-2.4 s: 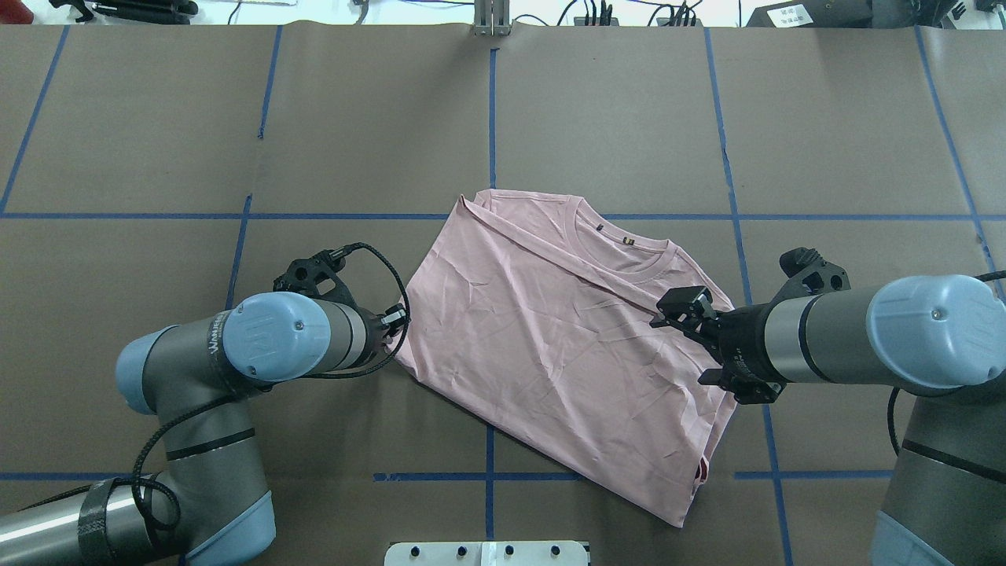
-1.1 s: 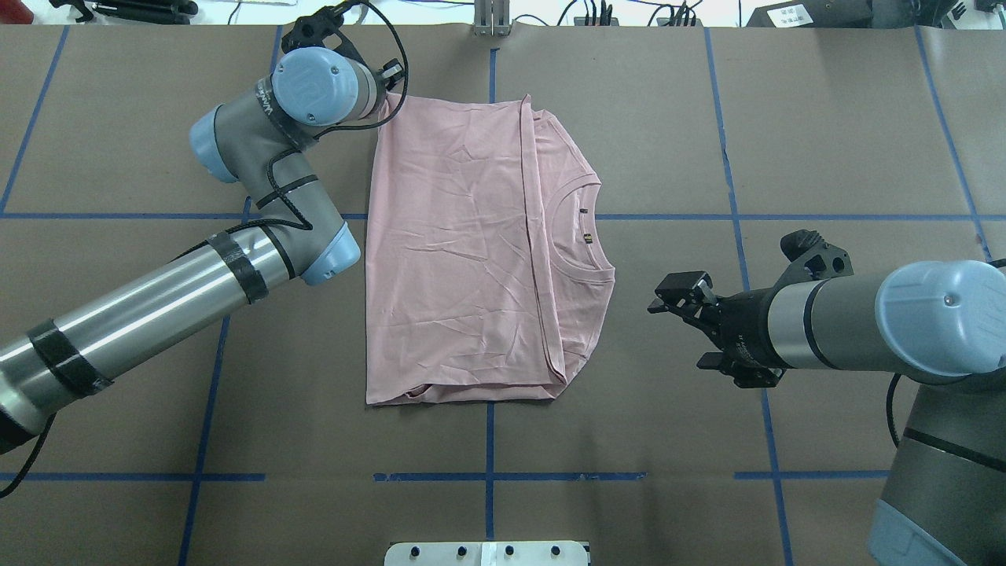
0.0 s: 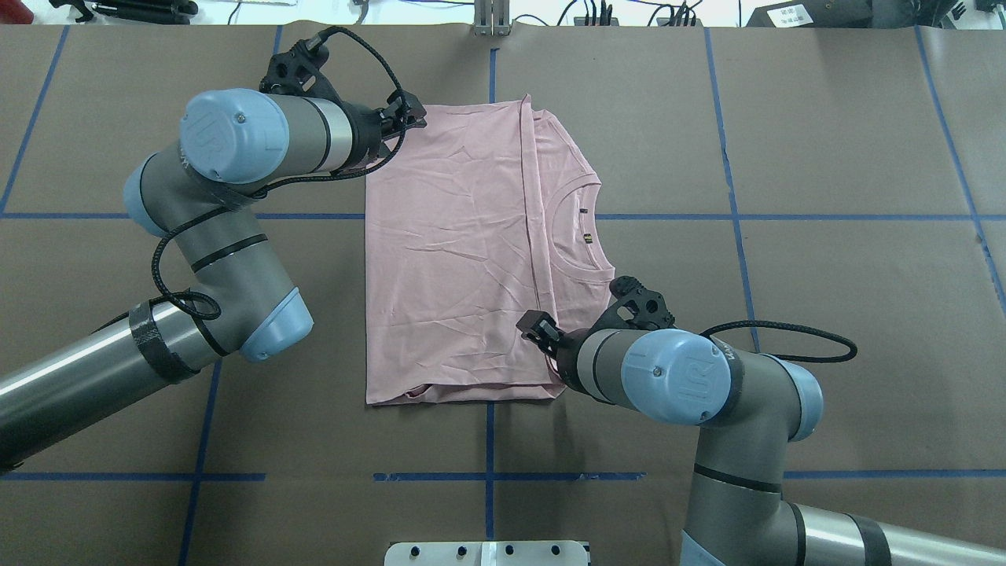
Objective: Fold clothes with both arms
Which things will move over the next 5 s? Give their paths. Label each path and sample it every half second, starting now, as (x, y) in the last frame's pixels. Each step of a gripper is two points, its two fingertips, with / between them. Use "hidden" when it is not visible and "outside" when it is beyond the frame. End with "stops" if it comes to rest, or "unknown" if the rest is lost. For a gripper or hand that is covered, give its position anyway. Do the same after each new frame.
robot's left gripper: (389, 148)/(421, 121) (391, 152)/(422, 125) (389, 155)/(420, 128) (387, 156)/(418, 129) (388, 155)/(419, 127) (371, 179)/(402, 151) (370, 300)/(401, 272) (366, 393)/(402, 362) (362, 415)/(397, 387) (365, 415)/(393, 392) (381, 401)/(381, 401)
robot's right gripper: (529, 334)/(571, 373) (539, 342)/(576, 375) (543, 351)/(576, 379) (548, 355)/(575, 378) (560, 365)/(564, 368) stops

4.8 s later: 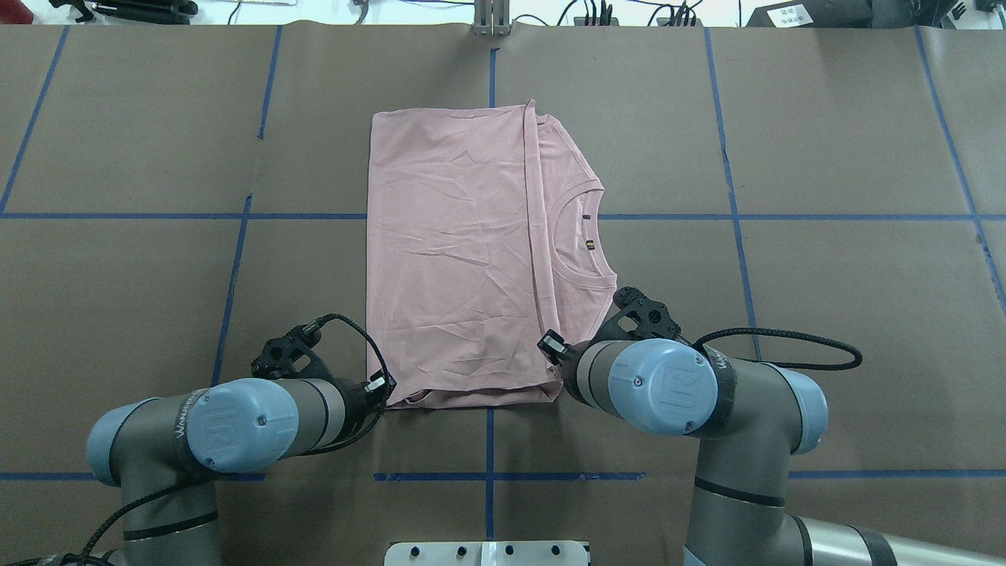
pink shirt: (479, 258) (481, 261) (490, 286) (492, 269) (500, 258) (503, 243) (503, 227) (503, 219) stops
robot's left gripper: (378, 404)/(383, 400) (381, 399)/(382, 398) (381, 406)/(382, 405) (378, 360)/(379, 359) (371, 271)/(372, 270) (373, 199)/(374, 198) (339, 138)/(368, 122) (299, 148)/(348, 129) (147, 130)/(200, 135) outside outside
robot's right gripper: (562, 366)/(563, 367) (563, 365)/(563, 366) (587, 382)/(588, 383) (595, 328)/(596, 329) (581, 230)/(581, 231) (557, 181)/(558, 182) (559, 108)/(579, 120) (603, 82)/(651, 108) (780, 76)/(830, 94) (993, 95)/outside outside

